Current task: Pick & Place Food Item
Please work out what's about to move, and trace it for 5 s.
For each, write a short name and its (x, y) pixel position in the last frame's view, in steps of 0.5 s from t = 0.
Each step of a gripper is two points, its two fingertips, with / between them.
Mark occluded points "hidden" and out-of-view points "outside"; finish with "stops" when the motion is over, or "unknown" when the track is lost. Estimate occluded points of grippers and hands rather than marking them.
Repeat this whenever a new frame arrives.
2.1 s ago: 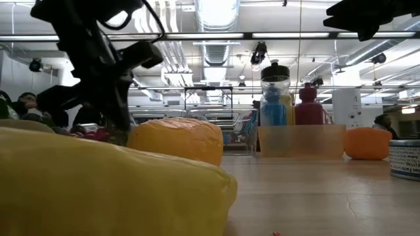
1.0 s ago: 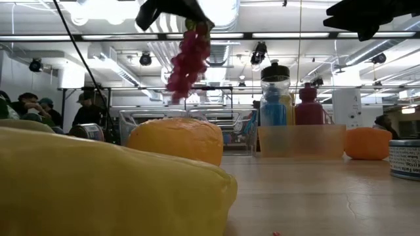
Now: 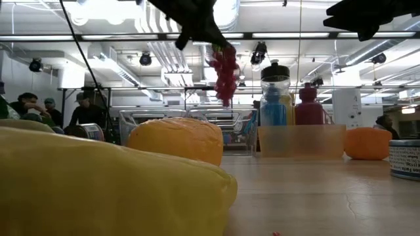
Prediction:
red grape bunch: (224, 73) (234, 112) (228, 127) (233, 136) (237, 142) stops
robot's left gripper: (225, 44)/(225, 44) (233, 81)/(233, 81) (229, 103)/(230, 102) (221, 111)/(225, 110) (220, 109)/(229, 104) (214, 74)/(224, 65) (177, 41)/(188, 32) (129, 39)/(140, 24) (37, 43)/(30, 17) outside outside

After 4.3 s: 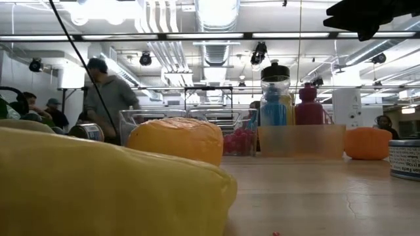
robot's left gripper: outside outside outside outside outside (3, 139)/outside (13, 146)/outside (19, 157)/outside (15, 158)/outside (14, 157)/(2, 155) (18, 132)/(7, 126)

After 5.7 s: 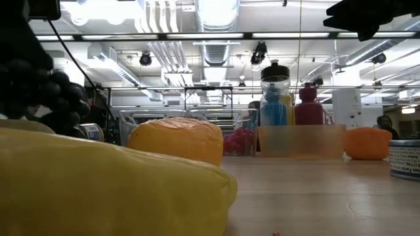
black grape bunch: (43, 98) (80, 79) (127, 72) (136, 66) (156, 61) (169, 67) (175, 72) (191, 82) (210, 93) (217, 105) (218, 119)
robot's left gripper: (55, 80)/(52, 67) (92, 62)/(95, 48) (132, 59)/(137, 48) (142, 48)/(146, 37) (164, 38)/(168, 31) (174, 51)/(178, 44) (179, 52)/(183, 46) (200, 56)/(204, 52) (219, 76)/(224, 73) (221, 88)/(226, 86) (223, 98)/(229, 96)

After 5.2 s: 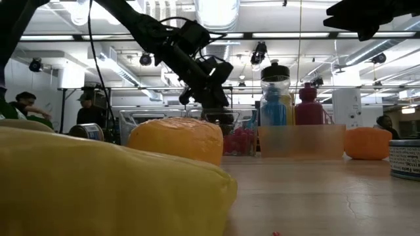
black grape bunch: (218, 125) (213, 134) (212, 139) (211, 140) (211, 140) (211, 140) (211, 140) (211, 140) (211, 140) (211, 140) hidden
robot's left gripper: (223, 107)/(228, 105) (222, 124)/(228, 122) (221, 125)/(231, 121) (220, 115)/(233, 108) (223, 83)/(235, 73) (207, 65)/(218, 54) (187, 71)/(202, 61) (176, 61)/(195, 44) (165, 66)/(191, 39) (179, 86)/(217, 51) (170, 112)/(221, 78)

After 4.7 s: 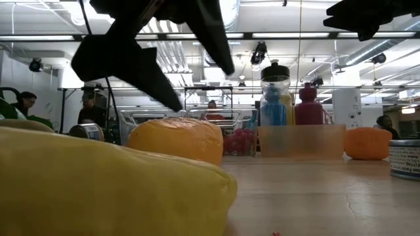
light orange toy fruit: (175, 147) (181, 147) (187, 147) (185, 149) (182, 150) (183, 144) (197, 112) (210, 80) (213, 79) (214, 86) (217, 84)
robot's left gripper: (182, 105)/(228, 69) (165, 130)/(221, 97) (171, 152)/(230, 124) (179, 177)/(239, 153) (177, 184)/(236, 162) (189, 181)/(234, 163) (203, 142)/(242, 121) (215, 97)/(243, 78) (217, 79)/(237, 68) (214, 92)/(229, 86) (224, 83)/(238, 76)

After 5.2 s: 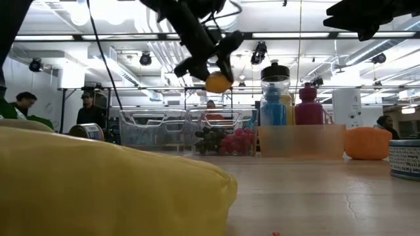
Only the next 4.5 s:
light orange toy fruit: (219, 83) (213, 90) (219, 109) (216, 115) (216, 118) hidden hidden hidden hidden hidden
robot's left gripper: (218, 87)/(231, 81) (213, 93)/(225, 88) (219, 112)/(232, 107) (215, 122)/(229, 115) (211, 124)/(229, 116) (212, 124)/(230, 116) (214, 108)/(231, 97) (218, 82)/(235, 74) (165, 75)/(185, 65) (121, 65)/(145, 48)

